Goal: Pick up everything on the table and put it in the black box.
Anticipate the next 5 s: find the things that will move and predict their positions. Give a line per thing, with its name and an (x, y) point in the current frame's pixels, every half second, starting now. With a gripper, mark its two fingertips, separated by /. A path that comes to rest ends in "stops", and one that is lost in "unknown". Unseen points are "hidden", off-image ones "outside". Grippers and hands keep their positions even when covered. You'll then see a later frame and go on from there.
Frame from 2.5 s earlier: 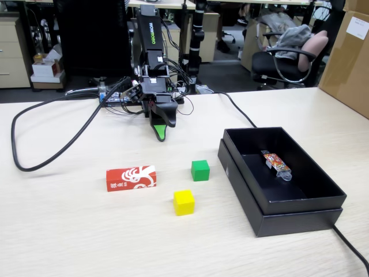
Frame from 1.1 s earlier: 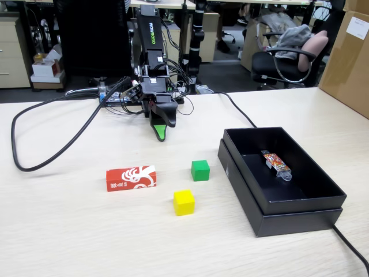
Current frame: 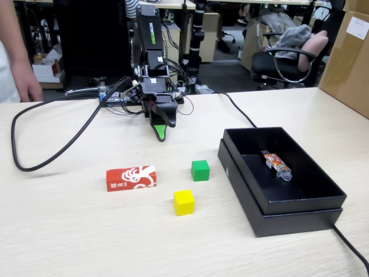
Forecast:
green cube: (200, 171) (200, 171) (200, 171) (200, 171) (200, 171) (200, 171) (200, 171) (199, 170) (198, 148) (211, 105) (242, 90)
black robot gripper: (162, 140)/(173, 126) (170, 124)/(182, 112) (178, 107)/(191, 97) (192, 123)/(206, 125) (197, 136)/(211, 146) (198, 151)/(211, 166) (198, 164)/(208, 179) (197, 167)/(202, 179) (195, 147)/(199, 157) (206, 107)/(212, 113) (235, 94)/(246, 97)

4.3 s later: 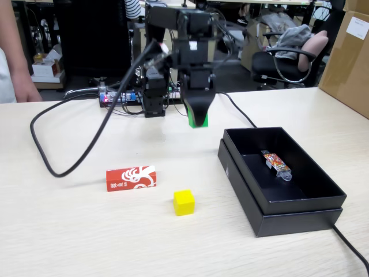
green cube: (198, 117) (229, 87) (261, 96) (251, 100) (244, 150) (243, 162) stops
black robot gripper: (194, 118)/(199, 125) (224, 89)/(232, 93) (253, 101)/(267, 103) (242, 105)/(256, 107) (239, 105)/(257, 106) (205, 104)/(221, 95) (154, 133)/(158, 136) (124, 159)/(120, 173) (128, 165)/(125, 180) (127, 173)/(124, 190) (126, 177)/(124, 192)

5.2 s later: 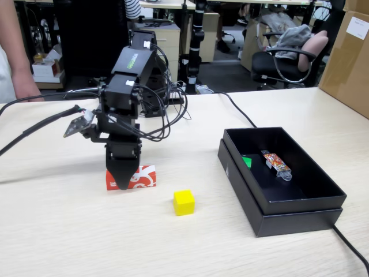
red and white carton: (131, 178) (130, 177) (184, 157) (237, 137) (257, 136) (255, 148) stops
yellow cube: (184, 203) (184, 203) (184, 203) (184, 203) (184, 203) (184, 203) (184, 203) (184, 203) (184, 203) (184, 202) (189, 187)
black robot gripper: (126, 177)/(123, 189) (126, 177)/(125, 187) (178, 156)/(182, 164) (229, 135)/(239, 142) (247, 126)/(260, 131) (242, 123)/(257, 128) (199, 154)/(209, 166) (187, 178)/(195, 194) (181, 195)/(185, 213) (182, 200)/(185, 217) (188, 188)/(191, 200)

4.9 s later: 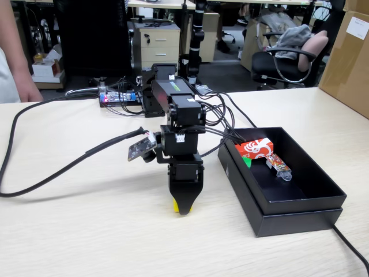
yellow cube: (183, 201) (216, 141) (250, 128) (249, 148) stops
black robot gripper: (182, 201)/(184, 215) (213, 143)/(221, 152) (244, 130)/(257, 138) (242, 146)/(256, 157) (217, 141)/(230, 150) (188, 133)/(200, 138) (179, 143)/(192, 156) (172, 134)/(184, 137) (166, 134)/(178, 133) (165, 144)/(179, 132) (165, 144)/(179, 128)

